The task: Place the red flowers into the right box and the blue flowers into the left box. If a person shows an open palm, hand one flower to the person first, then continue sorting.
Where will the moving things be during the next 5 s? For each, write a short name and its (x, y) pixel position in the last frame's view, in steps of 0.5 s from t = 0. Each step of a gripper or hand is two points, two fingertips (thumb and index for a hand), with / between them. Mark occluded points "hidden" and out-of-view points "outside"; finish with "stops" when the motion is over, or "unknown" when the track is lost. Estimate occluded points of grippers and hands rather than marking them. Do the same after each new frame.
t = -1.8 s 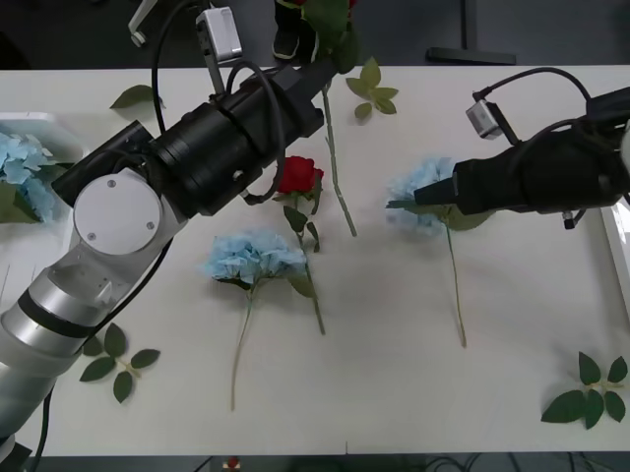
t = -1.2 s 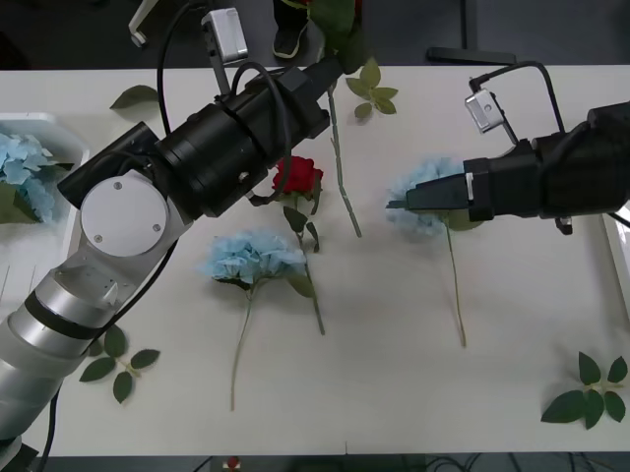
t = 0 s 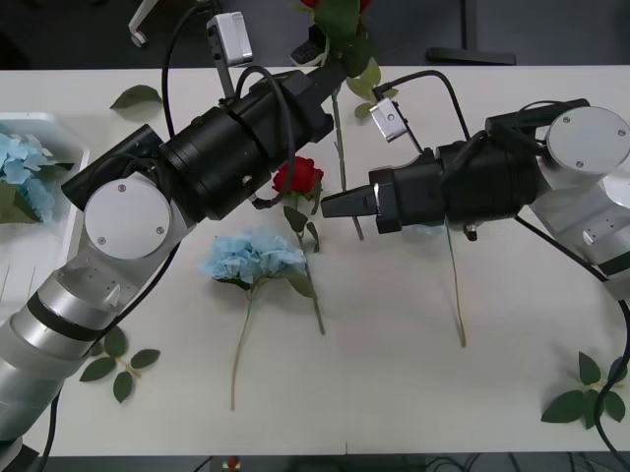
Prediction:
red rose: (339, 81) (370, 84) (402, 87) (498, 75) hidden hidden hidden hidden hidden hidden hidden
blue hydrangea: (253, 293) (253, 293) (253, 293) (253, 293) (253, 293) (253, 293) (253, 293) (253, 293) (253, 293) (236, 281) (175, 171)
left gripper: (341, 62)/(345, 74) (290, 75)/(296, 88) (240, 88)/(246, 102) (181, 150)/(185, 163) (164, 227)/(166, 237) (215, 282)/(218, 290) (231, 297)/(239, 303) (236, 301)/(249, 307) (240, 306)/(259, 311) (226, 293)/(232, 297) (162, 187)/(167, 192)
right gripper: (322, 204)/(323, 212) (362, 201)/(364, 209) (402, 198)/(405, 206) (503, 178)/(506, 187) outside outside outside outside outside outside outside
hand on the left: outside outside outside outside outside outside outside outside outside (273, 37)/(267, 44) (282, 47)/(275, 64)
hand on the right: outside outside outside outside outside outside outside outside outside (402, 38)/(413, 46) (370, 52)/(380, 63)

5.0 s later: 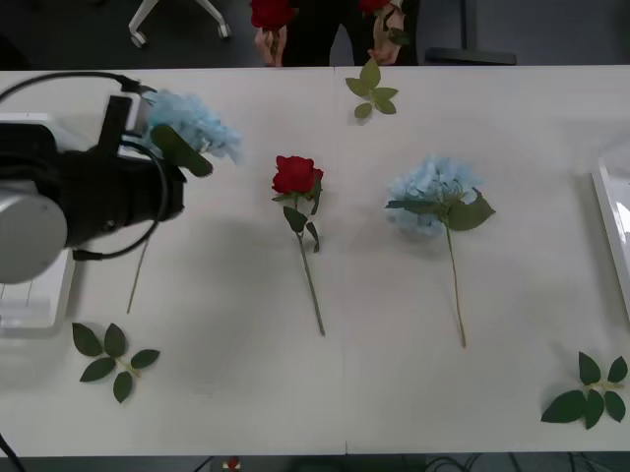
blue hydrangea: (175, 171) (2, 75) hidden hidden hidden (12, 187) stops
blue hydrangea: (442, 224) (442, 224) (442, 224) (442, 224) (442, 224) (442, 224) (442, 224) (445, 225) (424, 189) (390, 106) (354, 75)
left gripper: (162, 187)/(167, 192) outside outside outside outside outside (36, 155)/(38, 164) (201, 195)/(203, 204) (274, 219)/(276, 229) (278, 208)/(280, 217) (226, 191)/(256, 238)
right gripper: outside (555, 222)/(558, 232) (466, 231)/(468, 240) (439, 233)/(448, 240) (429, 233)/(445, 239) (418, 233)/(443, 237) (423, 245)/(455, 246) (448, 245)/(457, 246) (424, 206)/(431, 210) (390, 135)/(391, 144) (352, 111)/(352, 120)
hand on the left: (282, 47)/(275, 64) (315, 10)/(311, 23) outside outside outside outside outside outside outside (277, 16)/(266, 23) (275, 17)/(254, 40)
hand on the right: (370, 52)/(380, 63) (348, 6)/(355, 16) outside outside outside outside outside outside outside outside outside

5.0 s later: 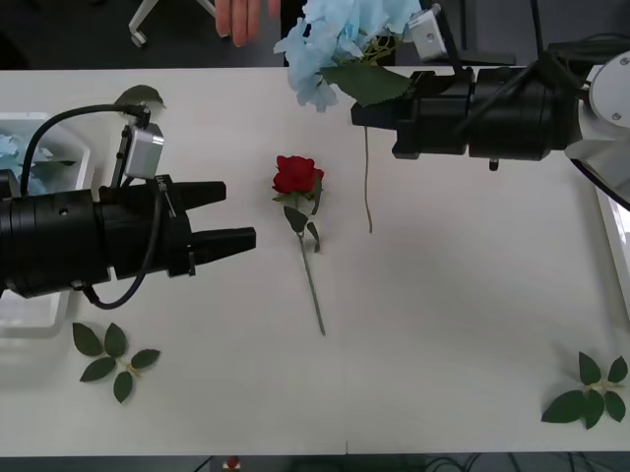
blue hydrangea: (354, 75) (338, 36) (319, 2) (321, 2) hidden hidden hidden hidden hidden hidden hidden
left gripper: (226, 191)/(256, 238) (226, 195)/(254, 247) (225, 199)/(253, 255) (225, 199)/(253, 255) (225, 199)/(253, 255) (225, 199)/(253, 255) (225, 204)/(255, 251) (235, 201)/(244, 210) (251, 212)/(261, 215) (274, 223)/(291, 224) (282, 225)/(296, 226)
right gripper: (352, 111)/(352, 120) (334, 49)/(334, 53) outside outside outside outside (433, 0)/(433, 0) (432, 39)/(426, 81) (460, 87)/(452, 137) (480, 109)/(471, 157) (481, 109)/(471, 157)
hand on the left: (275, 17)/(254, 40) (278, 14)/(259, 32) (283, 12)/(274, 26) (324, 8)/(315, 18) (304, 8)/(309, 21) outside outside outside outside outside outside

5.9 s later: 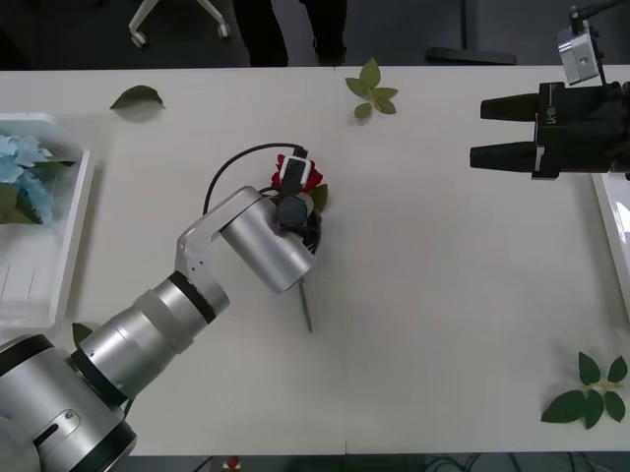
blue hydrangea: hidden hidden (322, 4) (197, 5) (140, 8) (334, 9) (363, 14) hidden (219, 20) (444, 6) (340, 15)
red rose: (299, 223) (292, 212) (276, 196) (243, 160) (282, 111) (346, 114) (390, 115) (394, 115) (402, 124) stops
left gripper: (295, 228)/(303, 228) (286, 212)/(293, 212) (270, 192)/(277, 194) (246, 150)/(250, 158) (291, 100)/(295, 112) (353, 105)/(358, 116) (398, 107)/(403, 119) (402, 108)/(407, 120) (411, 116)/(416, 129) (413, 118)/(418, 131) (408, 118)/(423, 128)
right gripper: (481, 109)/(471, 157) (482, 108)/(470, 156) (483, 115)/(471, 161) (487, 156)/(479, 194) (485, 204)/(484, 237) (462, 244)/(468, 274) (442, 265)/(452, 290) (414, 257)/(416, 278) (393, 248)/(386, 265) (376, 252)/(371, 263) (372, 255)/(370, 262)

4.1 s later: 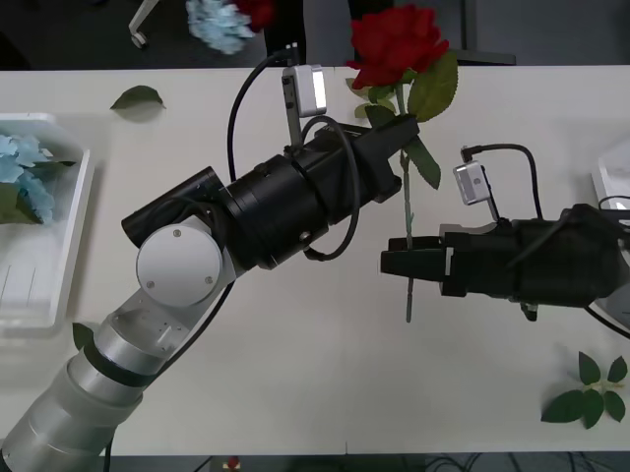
blue hydrangea: (219, 20) (500, 2) (300, 18) (92, 6) hidden (499, 2) (259, 4) (293, 20) hidden hidden (393, 16)
red rose: (404, 126) (404, 126) (405, 124) (413, 108) (540, 99) (628, 84) hidden hidden hidden (626, 206) (626, 206)
left gripper: (413, 118)/(418, 131) (413, 118)/(418, 131) (407, 118)/(424, 128) (377, 132)/(433, 141) (267, 139)/(299, 171) (193, 138)/(207, 201) (179, 114)/(188, 192) (178, 90)/(190, 173) (179, 86)/(190, 168) stops
right gripper: (389, 246)/(381, 263) (373, 254)/(369, 263) (371, 256)/(370, 262) (380, 237)/(380, 244) outside outside outside outside outside outside outside

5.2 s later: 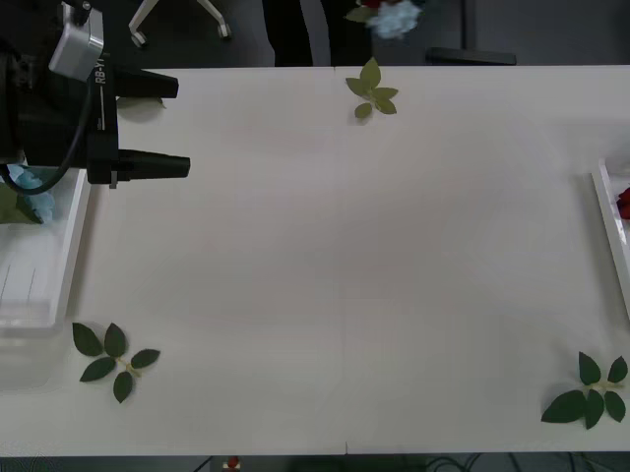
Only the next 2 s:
right gripper: outside (576, 188)/(574, 233) (502, 154)/(504, 213) (446, 134)/(451, 201) (424, 125)/(430, 195)

